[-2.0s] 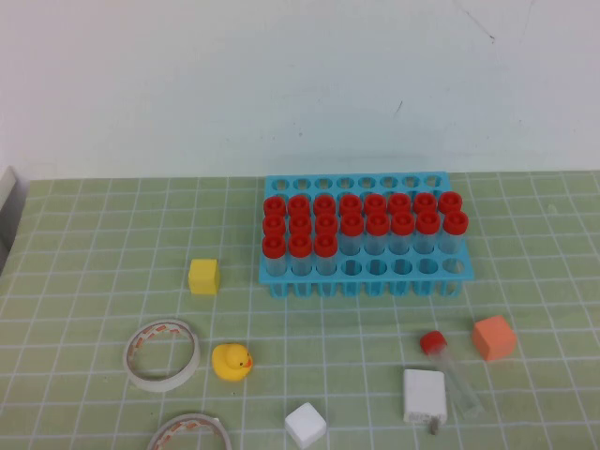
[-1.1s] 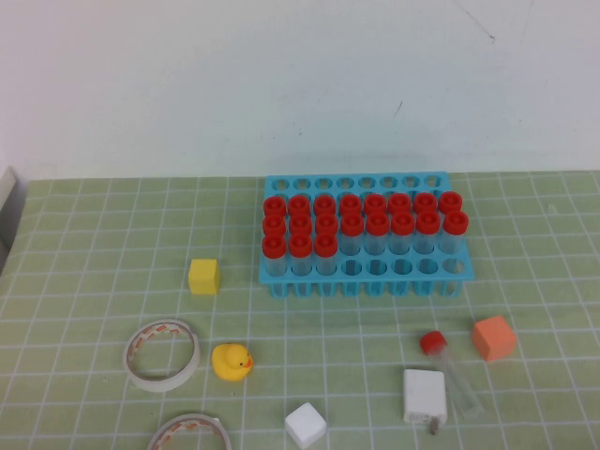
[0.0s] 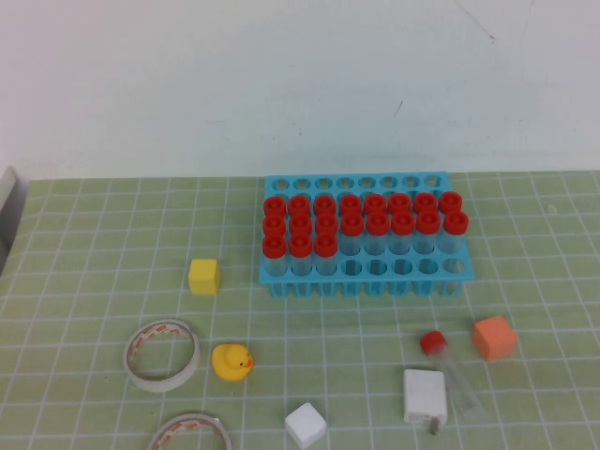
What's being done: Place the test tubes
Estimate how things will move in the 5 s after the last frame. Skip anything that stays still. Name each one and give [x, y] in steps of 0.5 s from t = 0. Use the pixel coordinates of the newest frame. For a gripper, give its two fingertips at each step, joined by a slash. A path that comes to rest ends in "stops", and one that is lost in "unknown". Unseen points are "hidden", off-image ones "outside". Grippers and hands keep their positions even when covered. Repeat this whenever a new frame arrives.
clear test tube with red cap: [452, 374] [452, 374] [452, 374] [452, 374] [452, 374] [452, 374] [448, 376] [441, 364] [420, 292] [354, 246] [276, 259]
white charger plug: [425, 397] [425, 397] [425, 397] [425, 397] [425, 397] [425, 397] [420, 401] [413, 405] stops
left gripper: outside outside outside outside outside [19, 397]/[36, 401] [19, 400]/[36, 404] [21, 396]/[38, 400] [31, 345]/[48, 350] [34, 223]/[54, 236] [109, 208]/[150, 235]
right gripper: outside outside outside outside outside [444, 384]/[482, 373] [447, 390]/[475, 378] [449, 381]/[463, 369] [428, 315]/[445, 298] [352, 289]/[385, 259] [270, 309]/[307, 272]

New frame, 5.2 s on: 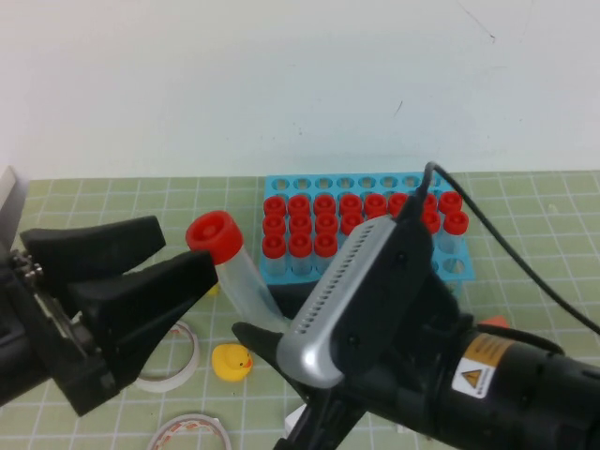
clear test tube with red cap: [242, 279] [236, 279] [231, 286] [225, 291] [217, 294] [207, 296] [196, 286] [180, 273] [157, 260] [154, 258] [147, 259]
left gripper: [157, 230]/[213, 265] [180, 242]/[222, 269] [182, 243]/[221, 268] [182, 244]/[219, 266] [181, 246]/[220, 268] [179, 246]/[221, 268] [176, 237]/[214, 266] [166, 226]/[203, 261] [143, 215]/[182, 245] [140, 212]/[179, 243] [132, 213]/[171, 241]
right gripper: [235, 329]/[272, 291] [229, 322]/[263, 286] [220, 328]/[256, 292] [213, 333]/[249, 296] [207, 339]/[242, 301] [203, 361]/[241, 309] outside outside outside outside outside

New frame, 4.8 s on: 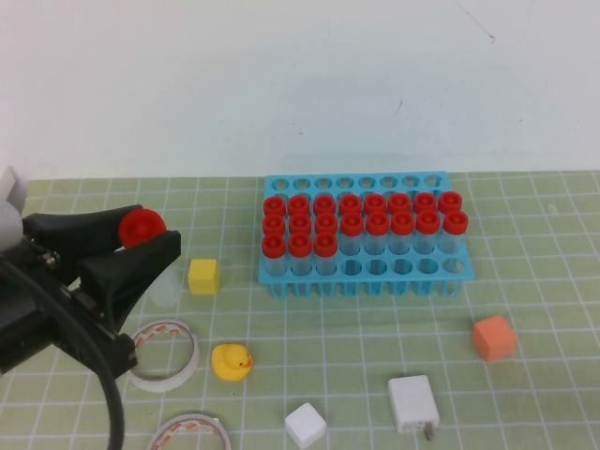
clear test tube with red cap: [154, 258] [136, 260] [118, 262] [100, 263] [220, 228] [312, 199] [348, 207] [357, 231] [357, 223] [359, 233] [354, 251]
left gripper: [140, 212]/[179, 243] [120, 216]/[159, 238] [100, 219]/[138, 233] [80, 223]/[118, 228] [201, 191]/[239, 196] [294, 166]/[332, 170] [332, 177]/[369, 181] [342, 205]/[378, 209] [342, 196]/[377, 200] [346, 207]/[380, 212] [341, 227]/[375, 233]

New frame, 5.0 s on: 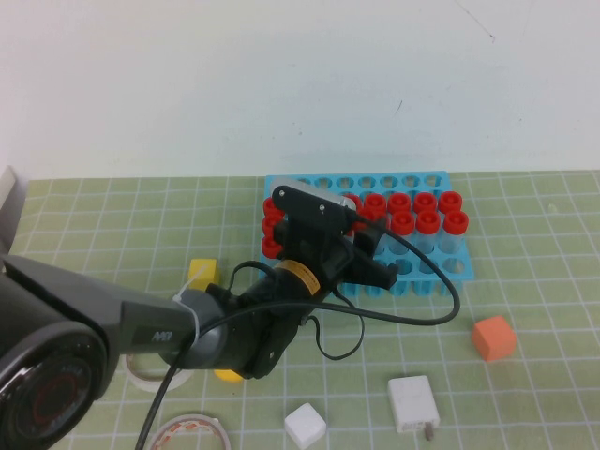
left gripper: [341, 227]/[375, 233] [336, 223]/[369, 228] [343, 232]/[376, 239] [344, 232]/[377, 239] [337, 224]/[380, 232] [330, 217]/[383, 224] [285, 81]/[344, 94] [145, 54]/[215, 57] outside outside outside

